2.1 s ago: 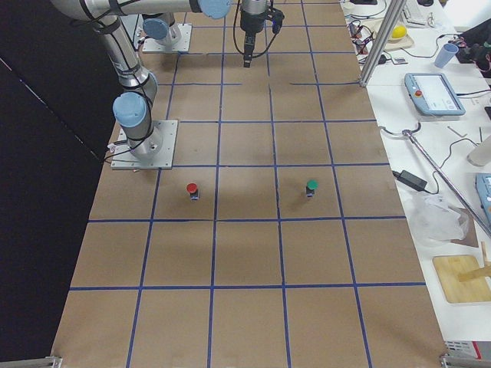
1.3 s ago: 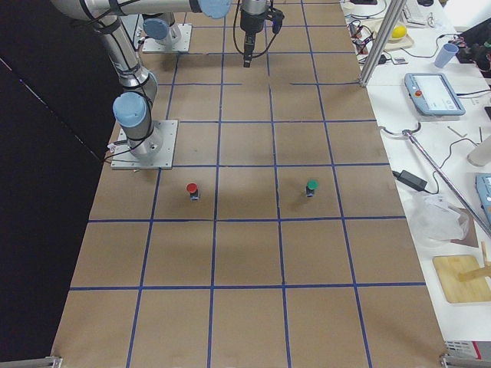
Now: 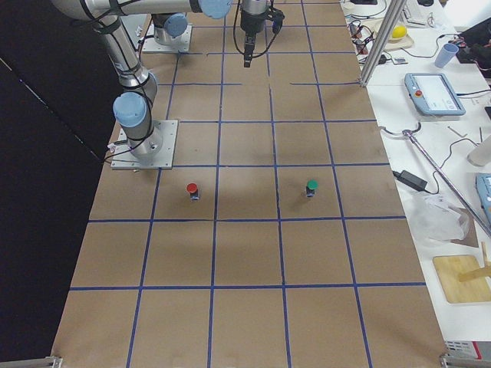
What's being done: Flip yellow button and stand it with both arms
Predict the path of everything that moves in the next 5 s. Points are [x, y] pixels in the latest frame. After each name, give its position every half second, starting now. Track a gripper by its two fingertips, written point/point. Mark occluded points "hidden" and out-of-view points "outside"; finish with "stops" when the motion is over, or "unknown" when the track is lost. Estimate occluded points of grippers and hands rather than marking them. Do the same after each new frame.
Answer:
robot's left gripper: outside outside/[244, 5] [251, 4]/[244, 11] [250, 6]/[242, 13] [247, 9]/[241, 15] [246, 11]/[242, 15] [247, 9]/[244, 12] [249, 7]/[246, 10] [247, 15]/[244, 17] [252, 14]/[250, 12] [253, 5]/outside
robot's right gripper: [249, 53]/[247, 67] [250, 52]/[247, 67] [250, 52]/[247, 67] [249, 52]/[247, 67] [250, 53]/[247, 68] [250, 53]/[247, 68] [250, 52]/[247, 67] [257, 53]/[253, 68] [268, 47]/[256, 63] [278, 33]/[261, 47] [284, 20]/[263, 31]

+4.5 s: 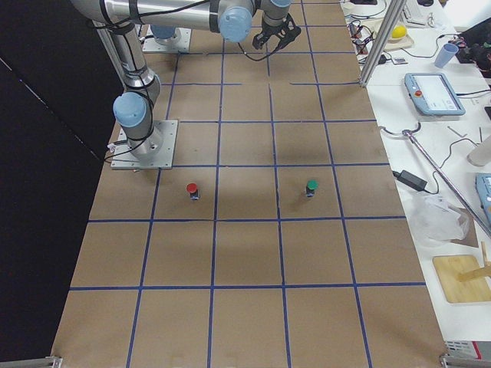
robot's left gripper: [252, 14]/[250, 12] [253, 5]/outside outside outside outside outside outside stops
robot's right gripper: [279, 32]/[261, 47] [284, 20]/[263, 31] [280, 19]/[257, 26] [273, 5]/[251, 12] outside/[248, 1] outside outside outside outside outside outside

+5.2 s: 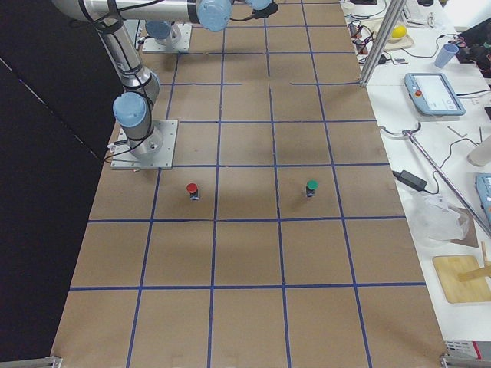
yellow push button: hidden hidden hidden hidden hidden [264, 106] [263, 134] [263, 162] [261, 177] [259, 185] [258, 187]
robot's left gripper: outside outside outside [255, 8]/outside [251, 12]/[255, 10] [252, 0]/[255, 6] outside outside outside stops
robot's right gripper: outside outside outside [275, 31]/[265, 37] [268, 72]/[261, 79] [267, 104]/[262, 111] [270, 145]/[264, 151] [266, 166]/[258, 170] [263, 175]/[255, 177] [260, 183]/[252, 185] [264, 191]/[255, 193]

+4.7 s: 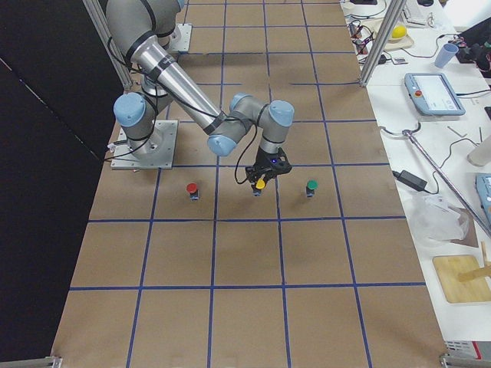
robot's right gripper: [262, 187]/[252, 189] [264, 189]/[255, 191] [262, 185]/[252, 186] [260, 185]/[251, 187] [259, 184]/[247, 186] [265, 174]/[245, 180] [273, 141]/[255, 150] [272, 88]/[262, 101] [258, 53]/[251, 68] [253, 54]/[251, 69] [255, 57]/[253, 72]

